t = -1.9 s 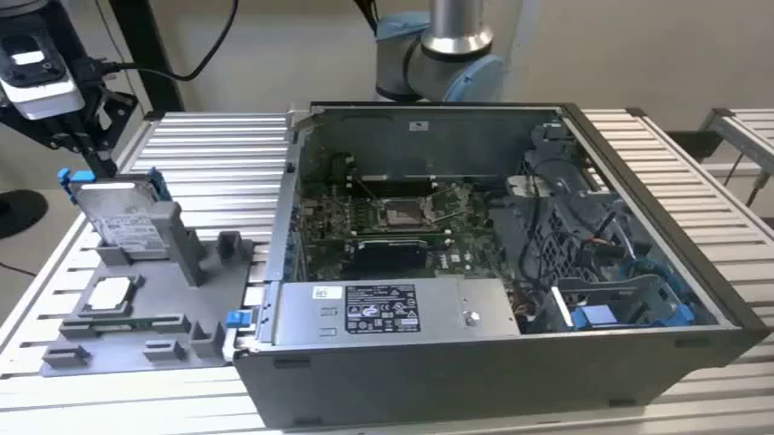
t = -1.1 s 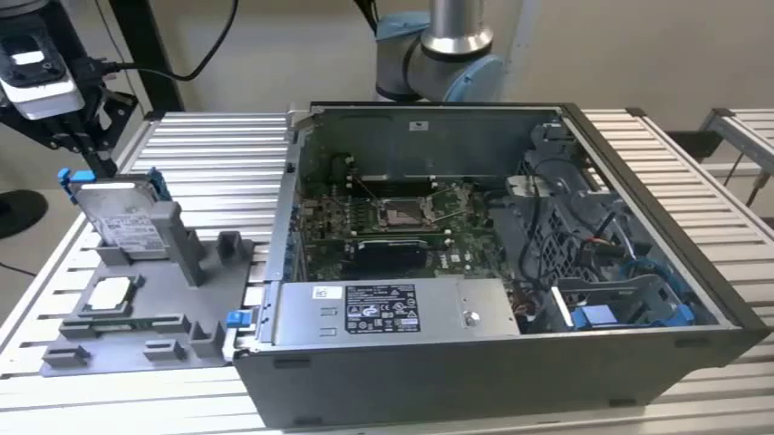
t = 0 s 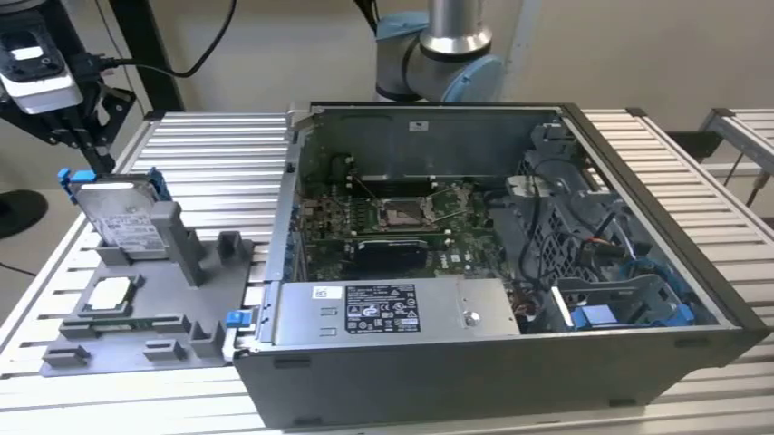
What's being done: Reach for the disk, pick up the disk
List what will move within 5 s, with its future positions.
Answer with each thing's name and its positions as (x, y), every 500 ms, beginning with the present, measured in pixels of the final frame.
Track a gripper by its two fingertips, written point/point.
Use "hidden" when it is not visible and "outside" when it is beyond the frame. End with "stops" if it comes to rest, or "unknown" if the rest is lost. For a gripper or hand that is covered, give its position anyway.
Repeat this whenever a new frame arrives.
gripper: (110, 172)/(110, 172) (99, 169)/(99, 169) (89, 167)/(89, 167) (86, 163)/(86, 163) stops

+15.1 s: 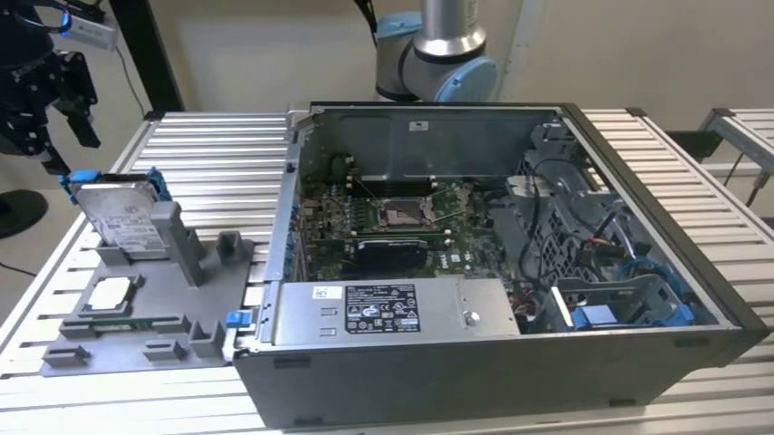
gripper: (99, 134)/(50, 178) (100, 137)/(53, 181) (103, 143)/(58, 188) (105, 150)/(63, 194) (107, 153)/(66, 197) (107, 153)/(66, 197) (107, 154)/(67, 199) (109, 157)/(69, 202) (112, 162)/(73, 207) (116, 168)/(78, 213) (119, 173)/(82, 218)

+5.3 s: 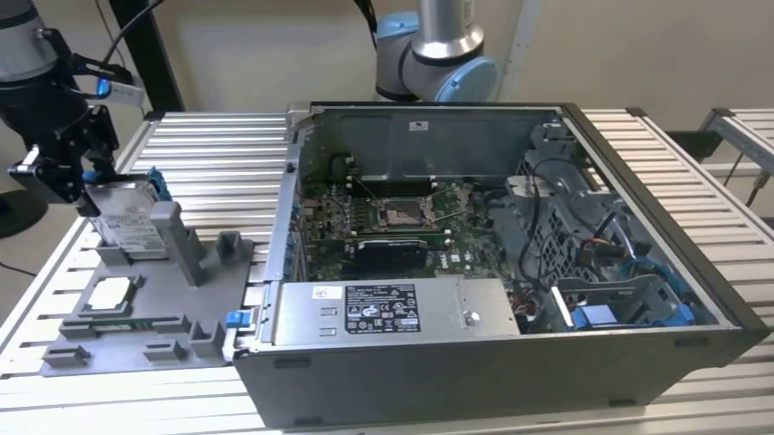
gripper: (120, 176)/(85, 221) (122, 181)/(89, 227) (125, 186)/(93, 232) (126, 190)/(96, 235) (127, 191)/(97, 236) (127, 191)/(97, 237) (127, 191)/(97, 237) (127, 191)/(97, 237) (122, 205)/(107, 229) (117, 220)/(117, 220) (118, 220)/(118, 220)

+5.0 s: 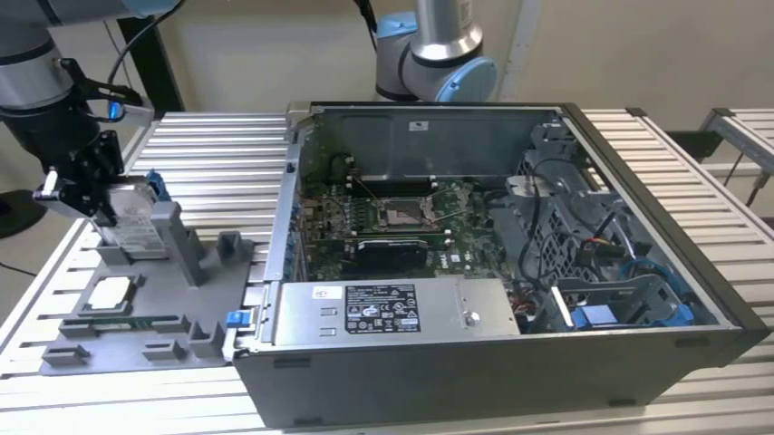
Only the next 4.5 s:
hard disk in blue caddy: (127, 216) (126, 215) (125, 213) (124, 211) (123, 209) (122, 207) (120, 204) (119, 202) (117, 199) (116, 196)
gripper: (118, 220)/(118, 220) (117, 219)/(117, 219) (116, 217)/(116, 217) (114, 215)/(114, 215) (113, 214)/(113, 214) (112, 211)/(112, 211) (110, 208)/(110, 208) (108, 205)/(108, 205) (106, 202)/(106, 202) (104, 199)/(104, 199)

